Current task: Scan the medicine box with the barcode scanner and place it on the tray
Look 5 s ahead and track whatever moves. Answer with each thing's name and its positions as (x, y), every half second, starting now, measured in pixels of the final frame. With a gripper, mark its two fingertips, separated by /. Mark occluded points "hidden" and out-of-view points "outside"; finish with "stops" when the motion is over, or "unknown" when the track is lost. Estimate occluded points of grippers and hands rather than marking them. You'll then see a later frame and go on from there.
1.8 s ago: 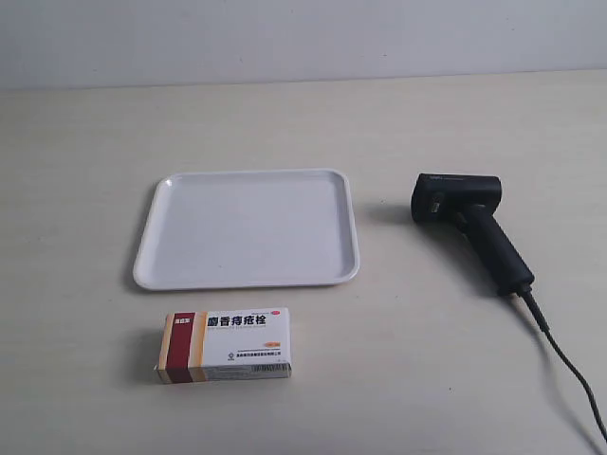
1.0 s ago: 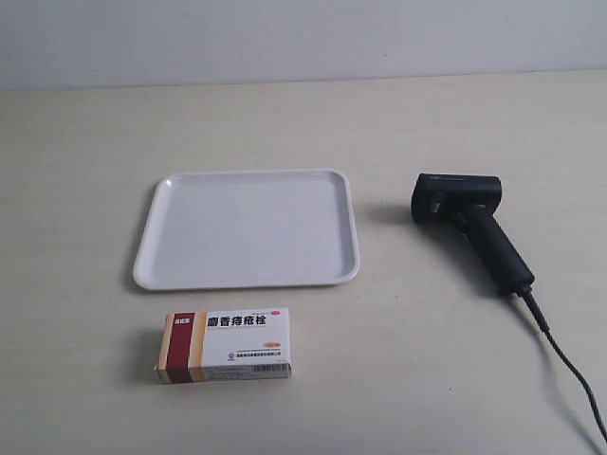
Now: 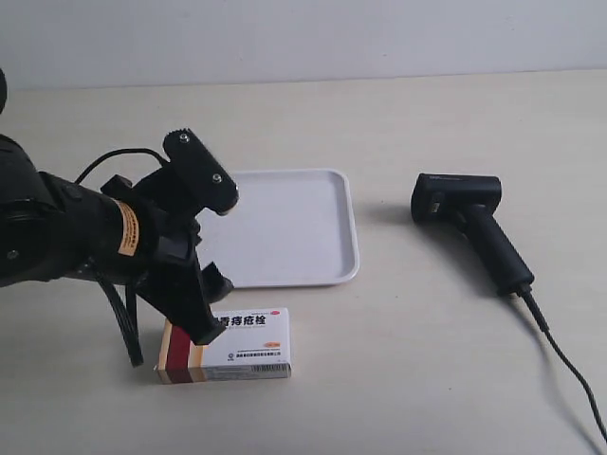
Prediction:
white and red medicine box: (224, 345) (224, 345) (224, 345) (224, 345) (228, 341) (230, 257) (175, 212) (164, 203) (169, 201) (176, 202) (184, 203)
black barcode scanner: (473, 227) (473, 227) (473, 227) (473, 227) (473, 227) (473, 227) (473, 227) (473, 227) (477, 224) (487, 215) (496, 206)
robot's left gripper: (198, 247)/(226, 289) (211, 261)/(244, 354) (234, 261)/(265, 362) (235, 286)/(261, 387) (236, 283)/(264, 374) (239, 253)/(257, 310) (174, 161)/(188, 213) (182, 172)/(197, 222) (182, 171)/(198, 222) (183, 169)/(199, 220) (209, 175)/(219, 230)
robot's right gripper: outside outside outside outside outside outside outside (466, 212)/(534, 212) (450, 222)/(510, 218) (466, 229)/(504, 223) (482, 209)/(519, 195)

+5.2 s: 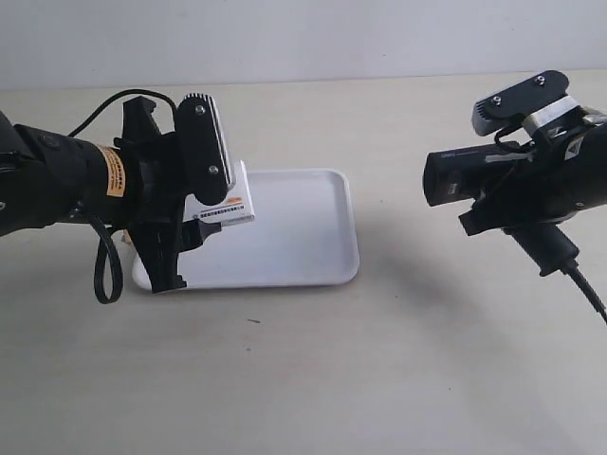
white and red medicine box: (187, 203) (194, 216) (197, 217) (200, 213) (211, 211) (234, 218) (242, 217) (236, 220) (219, 209) (219, 216) (233, 242)
black barcode scanner: (500, 202) (487, 200) (486, 196) (491, 190) (476, 193) (472, 196) (491, 197) (496, 214) (491, 217) (483, 219) (475, 232)
robot's left gripper: (207, 174)/(218, 230) (223, 194)/(228, 251) (220, 188)/(226, 246) (234, 180)/(241, 239) (225, 185)/(233, 239) (259, 192)/(265, 250) (290, 198)/(292, 259) (257, 197)/(260, 253) (255, 190)/(262, 245) (236, 192)/(257, 235) (235, 197)/(266, 263)
robot's right gripper: (475, 212)/(512, 195) (456, 204)/(490, 182) (465, 205)/(498, 185) (465, 200)/(500, 179) (461, 202)/(495, 180) (450, 203)/(483, 181) (466, 222)/(500, 202) (471, 218)/(509, 201) (461, 215)/(498, 200) (453, 240)/(489, 232) (440, 238)/(492, 231)

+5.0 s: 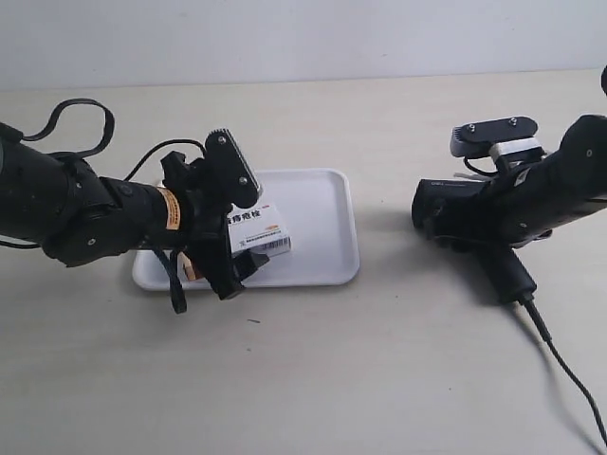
robot's left gripper: (235, 197)/(266, 263) (190, 90)/(227, 129) (50, 138)/(53, 140) outside outside stops
robot's right gripper: (440, 238)/(492, 231) (499, 113)/(539, 107) outside outside outside outside outside outside outside outside outside

